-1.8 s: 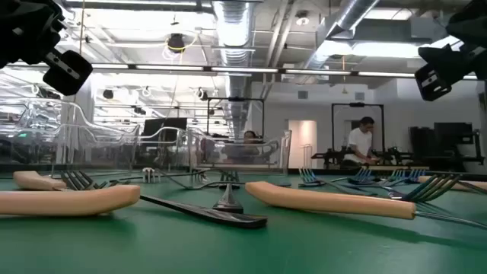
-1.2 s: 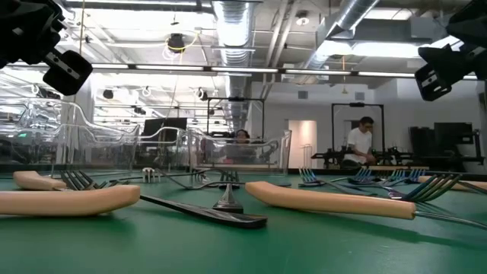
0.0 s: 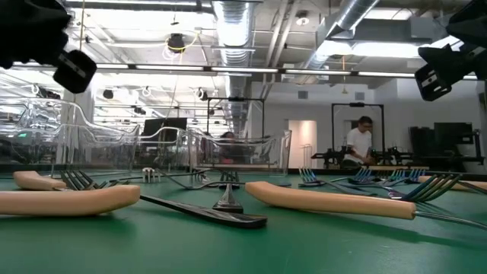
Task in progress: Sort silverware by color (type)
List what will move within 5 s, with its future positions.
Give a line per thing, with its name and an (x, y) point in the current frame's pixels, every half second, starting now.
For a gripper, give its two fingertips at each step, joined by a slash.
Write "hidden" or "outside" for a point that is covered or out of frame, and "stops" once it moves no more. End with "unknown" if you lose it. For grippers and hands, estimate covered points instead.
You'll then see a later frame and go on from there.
robot's left gripper: (73, 20)/(73, 20) (125, 56)/(125, 56) (125, 61)/(125, 61) (125, 63)/(125, 63) (120, 40)/(120, 39) outside outside outside outside outside outside
robot's right gripper: (443, 37)/(415, 59) (424, 46)/(403, 65) (420, 40)/(403, 65) (410, 43)/(396, 68) (404, 12)/(390, 37) outside outside (343, 4)/(343, 22) (268, 28)/(273, 40) (198, 59)/(202, 67) (176, 123)/(178, 123)

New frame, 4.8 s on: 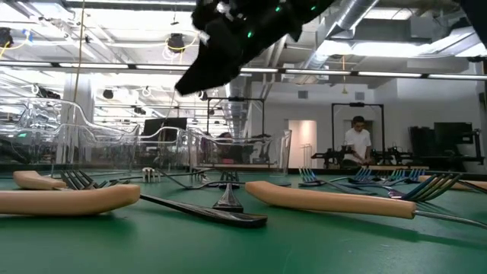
dark metal fork: (169, 177) (169, 177) (169, 177) (171, 177) (185, 176) (207, 176) (215, 139) (162, 64) (128, 26) (93, 31) (80, 63)
robot's right gripper: (174, 95)/(179, 99) (183, 148)/(184, 145) (187, 160)/(187, 157) (193, 188)/(192, 183) (213, 195)/(212, 192) (216, 186)/(217, 185) (207, 139)/(208, 139) (146, 64)/(147, 65) (133, 26)/(134, 27) (90, 27)/(91, 28) (78, 55)/(79, 55)

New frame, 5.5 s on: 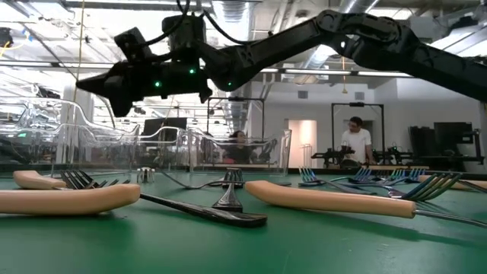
dark metal fork: (77, 78) (80, 108) (82, 137) (85, 167) stops
iridescent rainbow fork: (411, 190) (411, 190) (411, 190) (411, 190) (411, 190) (411, 190) (411, 190) (411, 190) (411, 190) (408, 190) (399, 190)
robot's right gripper: (79, 82)/(80, 82) (81, 96)/(82, 95) (83, 100)/(85, 98) (81, 100)/(85, 95) (113, 42)/(121, 41) (238, 70)/(244, 73) (331, 96)/(340, 96) (357, 141)/(390, 145) (312, 167)/(343, 170) (311, 188)/(338, 190) (309, 181)/(333, 183)

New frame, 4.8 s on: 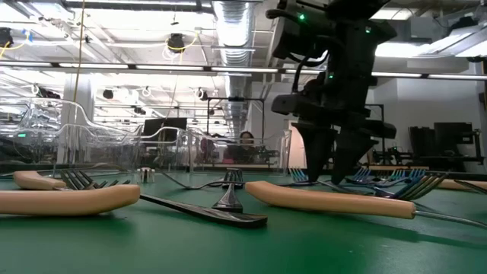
iridescent blue fork: (326, 184) (326, 184) (326, 184) (328, 184) (320, 180) (295, 160) (252, 130) (197, 99) (194, 88) (191, 76) (181, 76)
iridescent rainbow fork: (399, 190) (399, 190) (398, 190) (407, 190) stops
robot's right gripper: (312, 186)/(337, 188) (309, 157)/(332, 159) (304, 187)/(327, 186) (318, 190)/(329, 189) (318, 184)/(319, 184) (284, 153)/(284, 153) (243, 128)/(243, 128) (193, 95)/(193, 95) (193, 81)/(193, 81) (199, 64)/(199, 64) (172, 69)/(172, 69)

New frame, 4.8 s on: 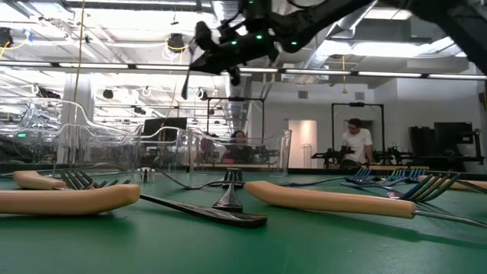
iridescent blue fork: (189, 69) (170, 85) (162, 95) (161, 102) (159, 123) (160, 123) (161, 126) (161, 126) (159, 149) (158, 159) (158, 161)
robot's right gripper: (188, 66)/(188, 66) (161, 84)/(161, 84) (161, 100)/(161, 100) (163, 104)/(163, 104) (159, 122)/(159, 122) (160, 126)/(160, 126) (162, 131)/(162, 131) (162, 131)/(163, 131) (161, 131)/(164, 131) (158, 116)/(162, 117) (201, 56)/(204, 58)

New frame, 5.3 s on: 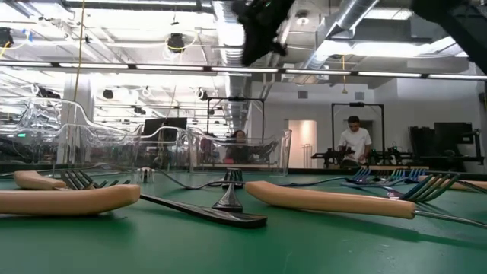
wooden-handled fork: (452, 183) (452, 183) (452, 183) (452, 183) (452, 183) (452, 183) (443, 179) (398, 157) (319, 116) (276, 76) (236, 81)
robot's right gripper: (242, 64)/(246, 67) (306, 49)/(311, 52) (436, 84)/(450, 87) (457, 144)/outside (474, 191)/outside outside outside (417, 164)/(421, 165) (320, 126)/(323, 127) (272, 82)/(273, 83) (227, 87)/(229, 88)

